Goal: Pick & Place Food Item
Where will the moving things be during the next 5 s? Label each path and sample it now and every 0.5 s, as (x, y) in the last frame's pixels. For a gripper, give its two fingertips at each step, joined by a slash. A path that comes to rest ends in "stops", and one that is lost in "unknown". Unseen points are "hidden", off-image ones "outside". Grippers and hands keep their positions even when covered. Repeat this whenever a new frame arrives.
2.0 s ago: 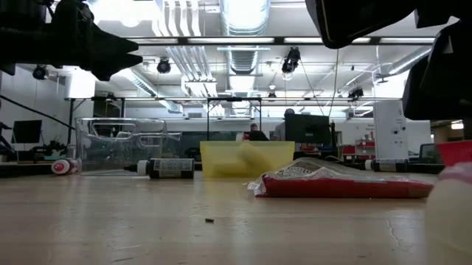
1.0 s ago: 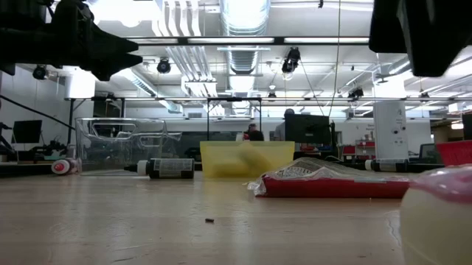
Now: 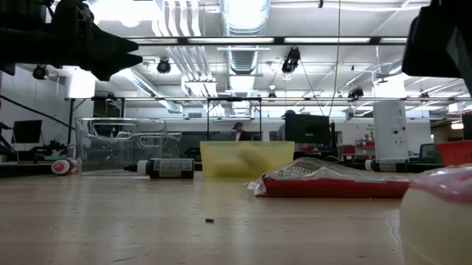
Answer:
pink frosted donut: (448, 224) (448, 224) (448, 224) (448, 224) (448, 224) (448, 224) (448, 223) (450, 218) (449, 215) (448, 207) (448, 204)

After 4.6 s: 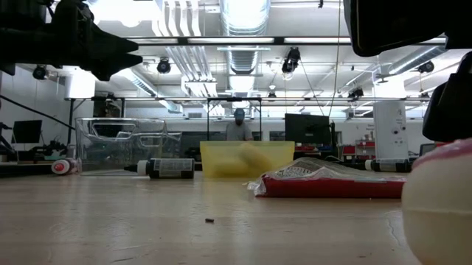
pink frosted donut: (448, 206) (448, 204) (445, 202) (393, 87) (314, 51) (268, 75) (260, 87) (252, 100) (249, 121) (248, 147) (250, 155)
robot's right gripper: outside outside outside (434, 56)/(424, 77) (303, 53)/(307, 60) (276, 62)/(280, 63) (266, 73)/(270, 72) (258, 96)/(261, 96) (253, 120)/(256, 121) (253, 150)/(256, 150) (255, 163)/(258, 163)

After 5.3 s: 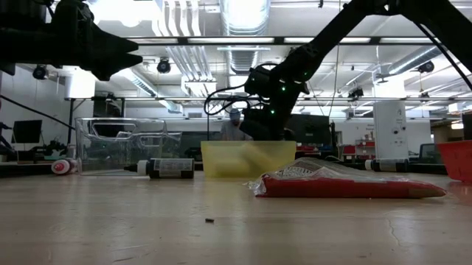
robot's right gripper: (253, 162)/(258, 162) (251, 162)/(259, 161) (250, 160)/(258, 160) (248, 136)/(256, 137) (234, 106)/(242, 109) (224, 97)/(228, 99) (214, 82)/(213, 83) (201, 66)/(198, 68) (192, 87)/(189, 87) (261, 97)/(256, 104) (317, 69)/(318, 85)

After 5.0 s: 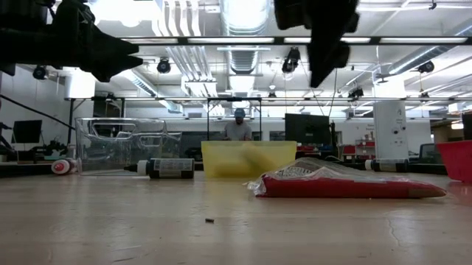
robot's right gripper: (317, 69)/(318, 85) (450, 32)/(450, 56) outside outside outside outside outside outside outside outside outside

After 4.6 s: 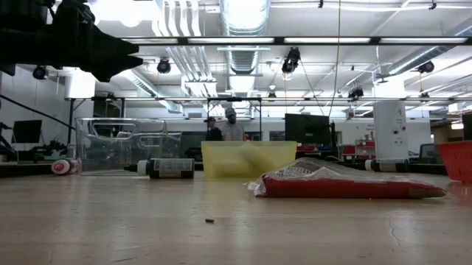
long red food item: hidden hidden hidden hidden hidden (454, 49) (462, 77) hidden hidden hidden hidden
robot's right gripper: outside outside outside outside outside (431, 56)/(436, 61) (451, 82)/(462, 84) (469, 112)/outside outside outside outside

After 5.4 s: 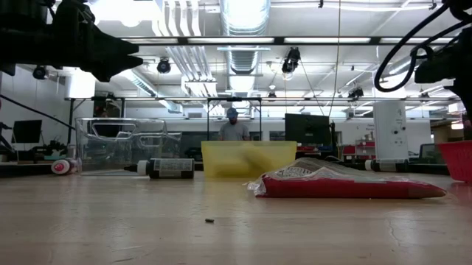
robot's right gripper: outside outside outside outside outside outside (454, 99)/outside (333, 26)/(343, 28) (301, 47)/(311, 47) (273, 56)/(276, 60) (251, 97)/(255, 97)

